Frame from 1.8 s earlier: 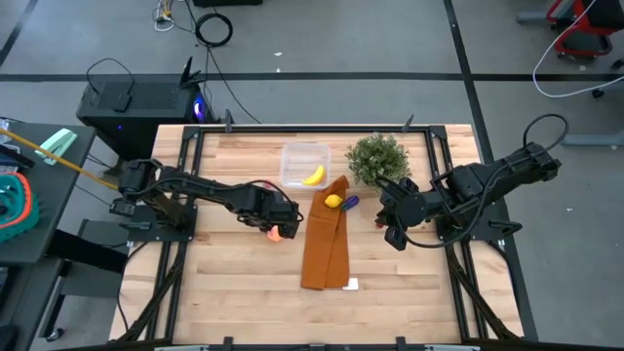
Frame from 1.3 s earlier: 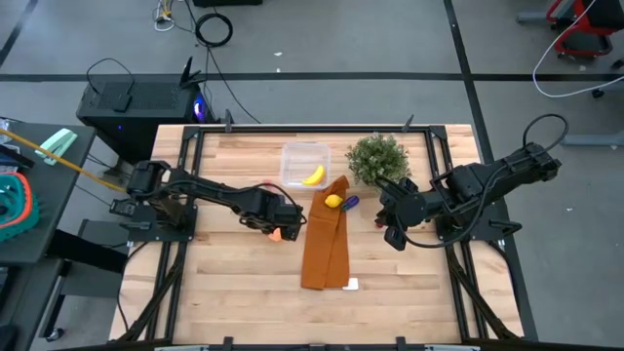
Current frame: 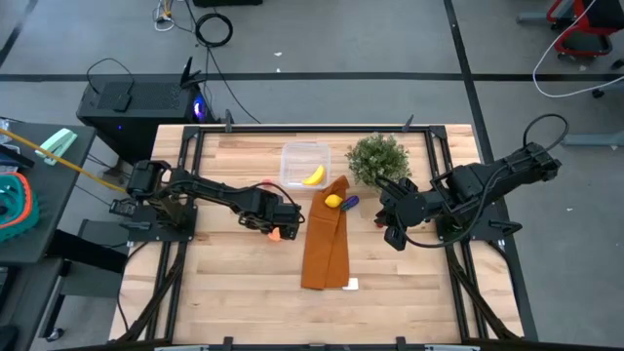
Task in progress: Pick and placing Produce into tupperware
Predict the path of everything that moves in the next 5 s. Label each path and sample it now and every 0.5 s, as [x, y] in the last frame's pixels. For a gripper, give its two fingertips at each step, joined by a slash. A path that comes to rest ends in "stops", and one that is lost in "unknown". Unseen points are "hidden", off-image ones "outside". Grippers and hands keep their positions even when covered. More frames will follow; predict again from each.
orange toy peach: [275, 233] [275, 233] [275, 233] [275, 233] [275, 233] [275, 233] [275, 228] [277, 215] [278, 203] [276, 184] [273, 169]
robot's left gripper: [265, 227]/[286, 234] [267, 228]/[287, 235] [268, 228]/[288, 235] [267, 227]/[287, 234] [268, 227]/[287, 234] [270, 228]/[284, 233] [270, 230]/[284, 236] [272, 226]/[286, 231] [284, 209]/[297, 214] [283, 184]/[296, 190] [277, 172]/[290, 178]

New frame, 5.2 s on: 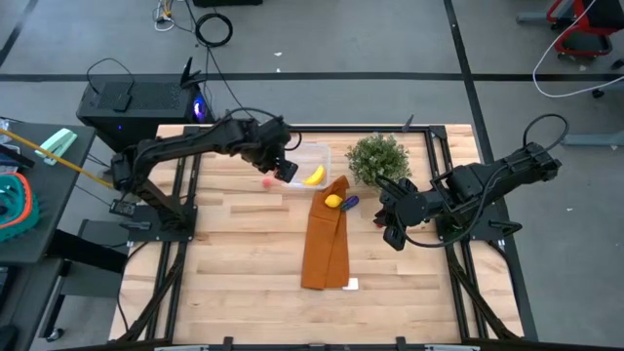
orange toy peach: [272, 166] [290, 161] [295, 163] [297, 166] [295, 170] [296, 174] stops
robot's left gripper: [276, 169]/[288, 175] [289, 161]/[300, 168] [289, 162]/[298, 172] [296, 160]/[305, 170] [294, 164]/[301, 176] [295, 166]/[302, 177] [295, 166]/[302, 177] [294, 166]/[302, 177] [294, 168]/[301, 178] stops

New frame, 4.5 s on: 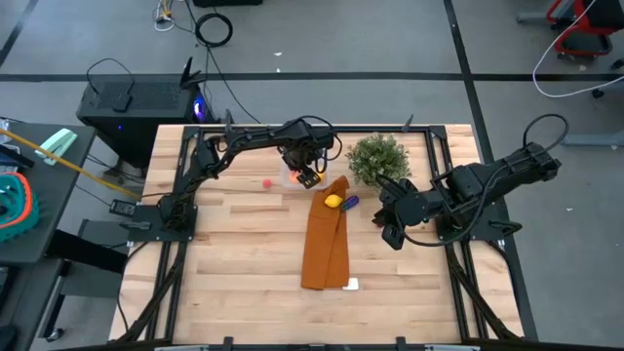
robot's left gripper: [294, 170]/[302, 180] [294, 171]/[302, 182] [294, 171]/[302, 181] [294, 171]/[302, 181] [294, 171]/[302, 181] [294, 172]/[303, 182] [295, 172]/[303, 184] [294, 172]/[303, 184] [294, 170]/[304, 184] [302, 159]/[313, 174] [298, 160]/[307, 176]

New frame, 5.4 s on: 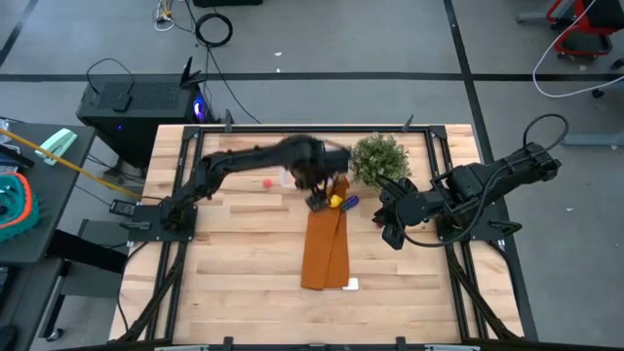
robot's left gripper: [303, 182]/[312, 199] [305, 214]/[312, 234] [300, 238]/[306, 258] [293, 228]/[301, 247] [250, 181]/[260, 196] [245, 165]/[256, 179] [250, 167]/[260, 181] [250, 172]/[264, 185] [256, 177]/[269, 191] [261, 177]/[273, 191] [263, 178]/[275, 192]

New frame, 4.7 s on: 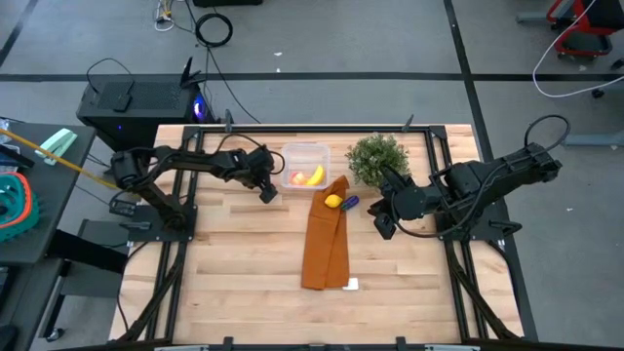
robot's left gripper: [261, 179]/[273, 193] [263, 178]/[275, 192] [264, 180]/[273, 190] [266, 181]/[272, 189] [266, 183]/[272, 188] [269, 177]/[274, 183] [270, 156]/[275, 163] [290, 146]/[296, 152] [300, 167]/[305, 173] [306, 168]/[311, 174] [308, 166]/[312, 172]

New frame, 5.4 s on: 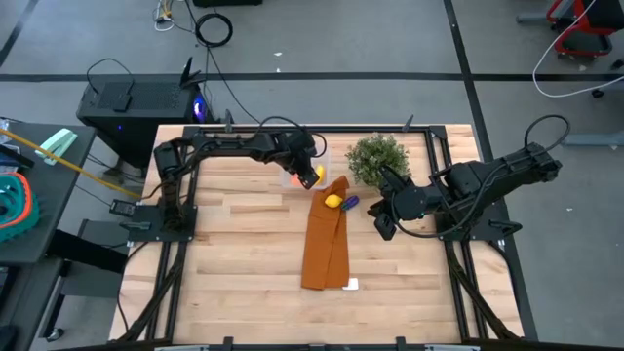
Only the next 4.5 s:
robot's left gripper: [309, 171]/[313, 176] [309, 168]/[313, 174] [309, 163]/[312, 170] [307, 166]/[309, 173] [305, 169]/[307, 177] [305, 169]/[307, 177] [305, 170]/[307, 178] [305, 170]/[307, 179] [308, 161]/[310, 170] [295, 176]/[296, 182]

